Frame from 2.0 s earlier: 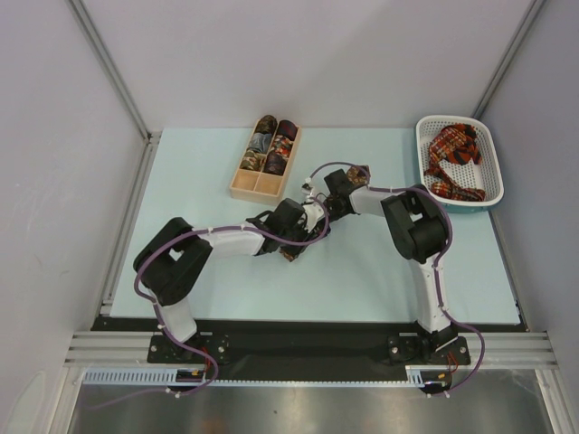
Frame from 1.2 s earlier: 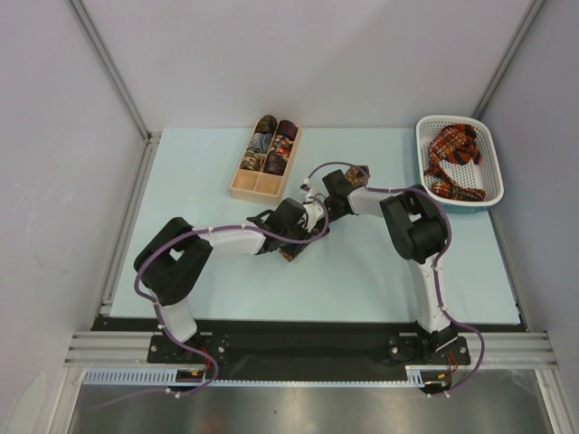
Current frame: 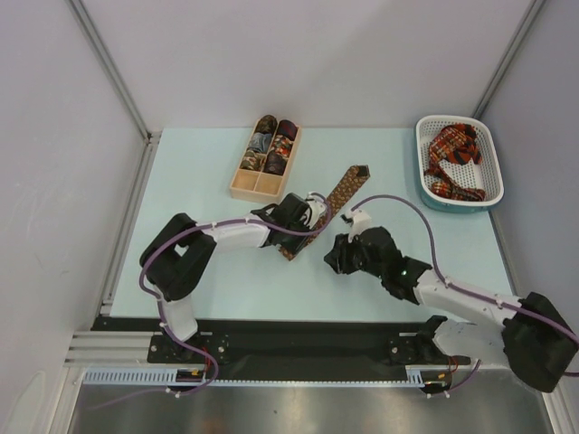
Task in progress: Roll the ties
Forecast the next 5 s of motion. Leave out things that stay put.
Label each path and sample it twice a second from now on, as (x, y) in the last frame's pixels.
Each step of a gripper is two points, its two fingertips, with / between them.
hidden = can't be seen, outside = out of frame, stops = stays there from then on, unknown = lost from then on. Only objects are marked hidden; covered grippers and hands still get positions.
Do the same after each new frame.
brown patterned tie: (327, 212) (327, 212) (327, 212) (327, 212) (327, 212) (327, 211) (328, 210) (325, 212) (319, 216) (313, 219) (314, 220)
robot's left gripper: (294, 243)/(300, 248) (295, 243)/(301, 248) (295, 244)/(301, 248) (295, 245)/(301, 249) (295, 245)/(301, 249) (295, 244)/(301, 249) (293, 226)/(312, 239) (239, 206)/(266, 204) (223, 218)/(245, 206) (231, 230)/(254, 221) (251, 232)/(277, 235)
robot's right gripper: (325, 257)/(333, 254) (294, 287)/(303, 277) (270, 270)/(278, 257) (281, 257)/(287, 244) (291, 252)/(294, 243) (293, 251)/(295, 246) (297, 249)/(298, 245) (294, 253)/(296, 247) (284, 258)/(287, 253) (282, 251)/(285, 248) (286, 248)/(289, 248)

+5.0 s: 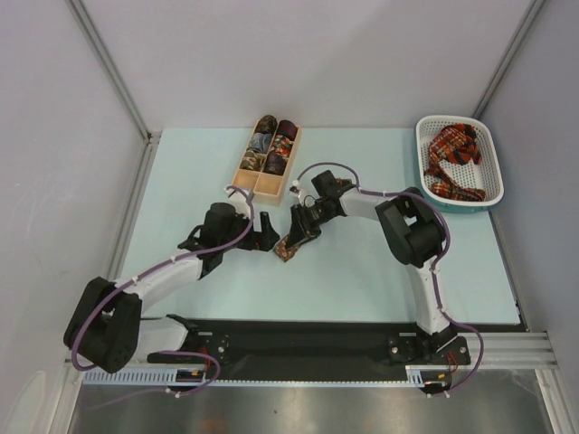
robot's left gripper: (253, 232)/(278, 236) (277, 227)/(301, 242) (275, 236)/(297, 252) (286, 241)/(296, 250) (287, 242)/(295, 249) (285, 239)/(299, 251) (289, 242)/(296, 249) stops
robot's right gripper: (286, 248)/(289, 248) (286, 244)/(288, 244) (287, 245)/(290, 245) (288, 246)/(290, 246) (290, 241)/(297, 242) (292, 244)/(295, 244) (295, 238)/(302, 238) (335, 233)/(342, 233) (311, 269)/(321, 260) (265, 280)/(272, 268) (271, 260)/(277, 247)

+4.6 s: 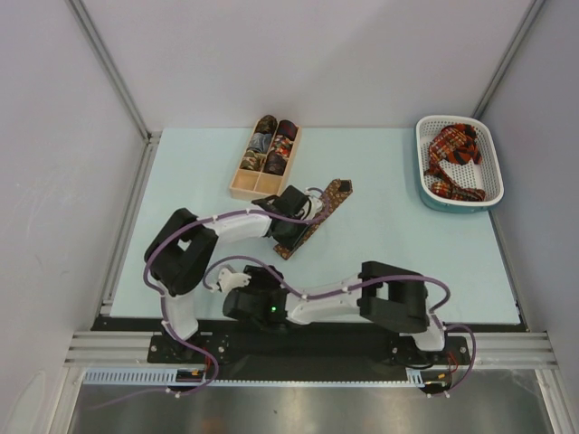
robot's left gripper: (289, 243)/(296, 249) (290, 244)/(297, 249) (290, 244)/(297, 249) (289, 243)/(299, 250) (286, 217)/(306, 227) (231, 209)/(257, 203) (220, 219)/(243, 207) (244, 226)/(268, 224) (265, 228)/(289, 237) (278, 231)/(300, 247) (280, 231)/(298, 245)
robot's right gripper: (264, 278)/(271, 265) (274, 257)/(280, 245) (286, 251)/(290, 243) (288, 250)/(290, 245) (290, 249)/(292, 244) (283, 252)/(287, 246) (282, 248)/(287, 244) (285, 242)/(289, 241) stops

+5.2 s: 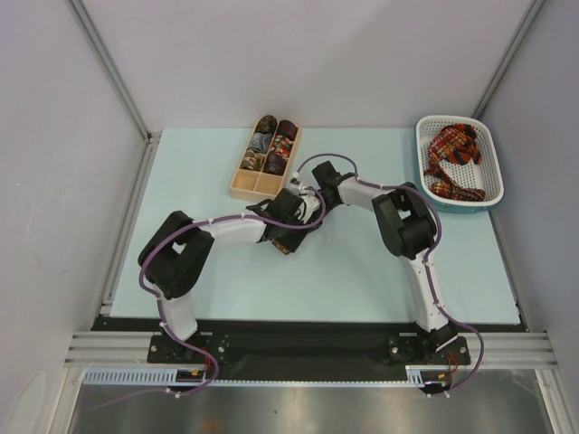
robot's right gripper: (289, 239)/(292, 239) (289, 235)/(295, 236) (291, 237)/(294, 237) (294, 230)/(303, 231) (329, 232)/(338, 232) (295, 274)/(308, 260) (271, 269)/(279, 254) (280, 255)/(285, 241) (286, 248)/(289, 237) (289, 245)/(290, 239) (292, 243)/(294, 237)

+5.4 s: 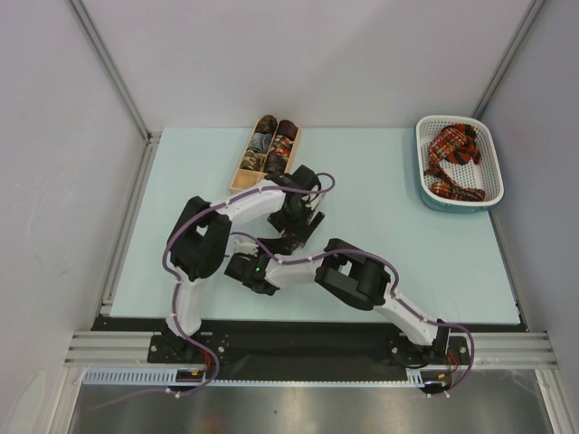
brown patterned tie: (300, 218) (300, 218) (300, 218) (300, 218) (300, 218) (301, 217) (302, 216) (292, 221) (283, 227) (279, 231) (280, 231)
robot's left gripper: (282, 232)/(303, 246) (283, 233)/(302, 244) (289, 235)/(299, 240) (291, 237)/(299, 241) (291, 238)/(298, 243) (285, 238)/(302, 249) (281, 208)/(306, 219) (223, 174)/(249, 167) (204, 203)/(224, 188) (227, 234)/(250, 227) (243, 245)/(270, 252)
robot's right gripper: (293, 243)/(294, 237) (293, 244)/(294, 238) (292, 245)/(294, 232) (291, 245)/(292, 231) (291, 243)/(292, 236) (291, 244)/(292, 237) (289, 245)/(290, 237) (281, 251)/(284, 243) (272, 258)/(275, 250) (273, 255)/(275, 251) (275, 251)/(277, 249)

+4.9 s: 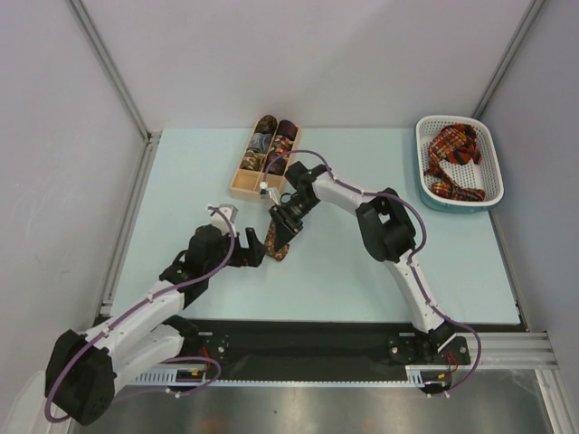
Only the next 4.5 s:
brown patterned tie: (280, 231) (280, 231) (280, 231) hidden hidden hidden (308, 238) stops
robot's left gripper: (239, 245)/(266, 248) (254, 240)/(280, 252) (264, 242)/(288, 256) (263, 244)/(287, 257) (270, 247)/(283, 254) (294, 253)/(305, 262) (290, 251)/(311, 270) (279, 247)/(302, 264) (276, 254)/(290, 264) (271, 248)/(294, 266)
robot's right gripper: (276, 251)/(277, 249) (275, 250)/(277, 248) (274, 248)/(276, 247) (275, 246)/(276, 245) (273, 245)/(275, 244) (295, 251)/(298, 251) (293, 252)/(296, 252) (289, 253)/(292, 252) stops

